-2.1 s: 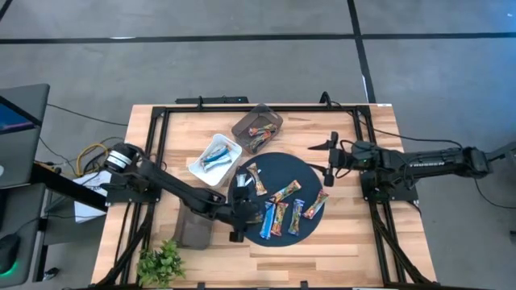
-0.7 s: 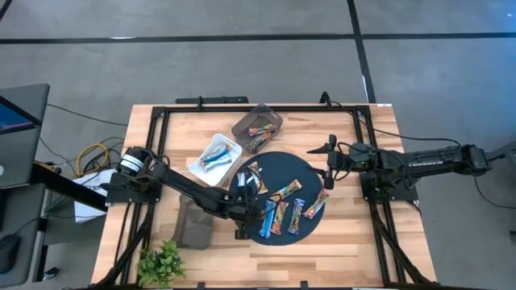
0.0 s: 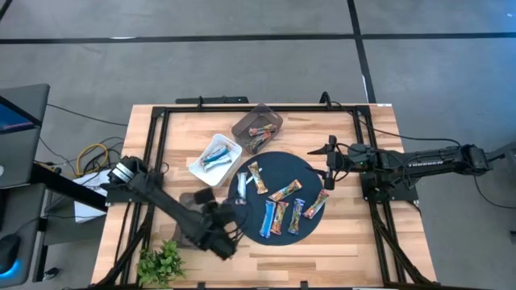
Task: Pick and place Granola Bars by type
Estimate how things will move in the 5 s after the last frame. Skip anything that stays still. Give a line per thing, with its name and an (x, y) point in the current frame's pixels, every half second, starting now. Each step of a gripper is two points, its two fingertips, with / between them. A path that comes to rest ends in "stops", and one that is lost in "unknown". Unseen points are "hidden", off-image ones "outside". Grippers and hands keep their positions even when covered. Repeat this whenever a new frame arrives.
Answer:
red granola bar: (315, 205) (315, 205) (315, 205) (315, 205) (315, 205) (300, 185) (286, 166) (259, 132) (258, 129) (256, 126) (256, 125)
robot's left gripper: (219, 209)/(221, 212) (203, 213)/(205, 218) (209, 200)/(214, 210) (227, 188)/(232, 197) (227, 188)/(232, 197) (227, 188)/(232, 197) (224, 188)/(229, 197) (219, 192)/(224, 201) (217, 197)/(223, 206) (220, 196)/(226, 205) (244, 198)/(243, 207)
robot's right gripper: (306, 168)/(307, 154) (305, 168)/(307, 154) (311, 184)/(309, 171) (316, 207)/(312, 195) (317, 206)/(315, 198) (315, 202)/(315, 201) (290, 170)/(290, 168) (262, 126)/(262, 125) (262, 124)/(263, 119) (269, 133)/(269, 121) (289, 156)/(287, 145)

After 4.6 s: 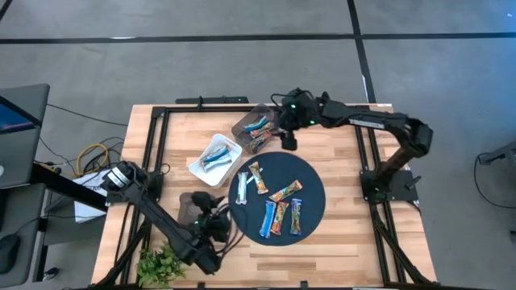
yellow granola bar: (257, 178) hidden hidden hidden hidden hidden hidden hidden (216, 150) hidden hidden
robot's left gripper: (224, 197)/(228, 206) (249, 195)/(247, 205) (259, 175)/(254, 183) (265, 176)/(258, 183) (262, 175)/(255, 181) (259, 174)/(257, 177) (262, 169)/(261, 171) (232, 155)/(232, 158) (213, 151)/(213, 153) (213, 149)/(214, 156) (215, 146)/(215, 156)
robot's right gripper: (272, 136)/(272, 124) (292, 162)/(291, 151) (303, 187)/(300, 177) (311, 201)/(307, 192) (310, 200)/(306, 192) (309, 196)/(305, 189) (309, 196)/(305, 189) (308, 197)/(305, 189) (305, 194)/(303, 186) stops

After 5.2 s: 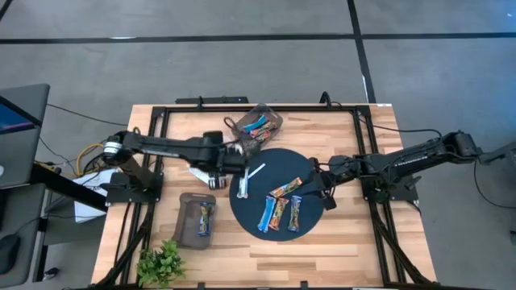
red granola bar: (278, 213) (278, 213) (278, 213) (278, 213) (278, 213) (278, 213) (277, 212) (274, 209) (265, 193) (254, 147) (258, 132)
robot's left gripper: (220, 155)/(221, 165) (225, 183)/(224, 193) (220, 201)/(220, 212) (219, 202)/(219, 214) (219, 202)/(219, 214) (219, 202)/(219, 213) (217, 202)/(217, 213) (217, 201)/(217, 212) (216, 204)/(216, 214) stops
robot's right gripper: (301, 194)/(298, 187) (291, 186)/(289, 178) (281, 198)/(277, 188) (282, 211)/(277, 203) (282, 215)/(276, 207) (281, 216)/(276, 208) (279, 212)/(276, 209) (274, 209)/(274, 208) (266, 192)/(266, 191) (258, 147)/(257, 146) (260, 125)/(260, 119)

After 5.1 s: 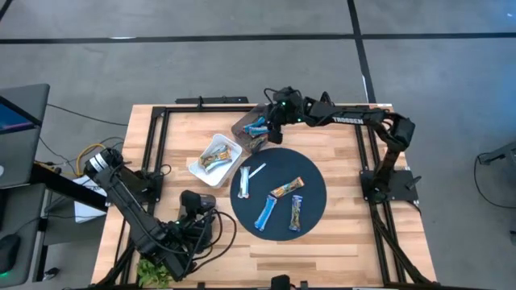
light blue granola bar: (265, 213) (265, 213) (265, 213) (265, 213) (266, 213) (266, 213) (267, 213) (268, 212) (248, 215) (222, 220) (217, 225)
robot's left gripper: (214, 207)/(215, 217) (228, 208)/(230, 218) (256, 206)/(256, 217) (270, 202)/(272, 216) (267, 202)/(269, 218) (268, 208)/(270, 223) (266, 209)/(268, 218) (270, 214)/(270, 217) (244, 197)/(244, 201) (220, 222)/(221, 225) (214, 230)/(215, 233)
robot's right gripper: (260, 125)/(261, 118) (275, 140)/(274, 129) (302, 154)/(301, 144) (314, 162)/(313, 152) (315, 167)/(313, 157) stops

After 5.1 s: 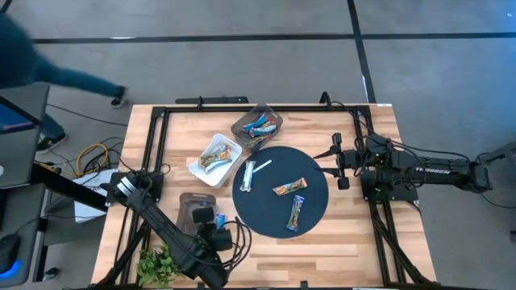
light blue granola bar: (218, 226) (196, 211) stops
orange granola bar: (289, 187) (289, 187) (289, 187) (289, 187) (289, 187) (289, 187) (289, 186) (281, 184) (250, 170) (222, 157) (214, 162)
robot's left gripper: (215, 229)/(215, 233) (195, 213)/(196, 216) (194, 206)/(198, 215) (207, 188)/(212, 198) (212, 182)/(219, 192) (210, 188)/(216, 198) (210, 188)/(216, 198) (210, 188)/(216, 198) (210, 188)/(216, 198) (208, 194)/(214, 204) (207, 195)/(213, 205)
robot's right gripper: (314, 168)/(313, 159) (314, 168)/(313, 159) (314, 169)/(313, 160) (305, 173)/(303, 164) (289, 187)/(286, 179) (288, 187)/(286, 180) (289, 185)/(287, 182) (282, 185)/(282, 184) (249, 167)/(249, 167) (219, 153)/(219, 153) (220, 153)/(220, 148)

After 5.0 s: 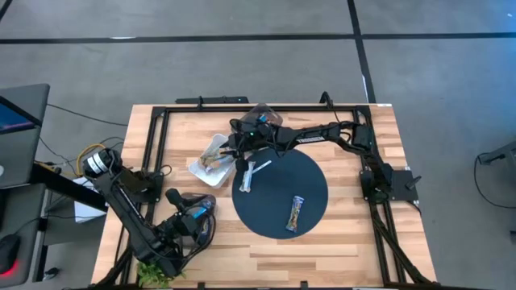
orange granola bar: (214, 162) (223, 168) stops
robot's left gripper: (207, 195)/(213, 205) (207, 196)/(213, 206) (208, 197)/(213, 208) (209, 197)/(215, 207) (207, 195)/(213, 205) (209, 193)/(215, 203) (210, 191)/(216, 201) (216, 188)/(221, 197) (262, 202)/(259, 211) (284, 202)/(279, 210) (293, 211)/(287, 217)
robot's right gripper: (220, 153)/(220, 148) (231, 160)/(228, 149) (275, 194)/(271, 187) (288, 209)/(286, 204) (297, 207)/(295, 202) (303, 210)/(302, 205) (294, 211)/(293, 206) (289, 202)/(287, 197) (305, 163)/(306, 157) (318, 158)/(320, 152) (318, 162)/(320, 156)

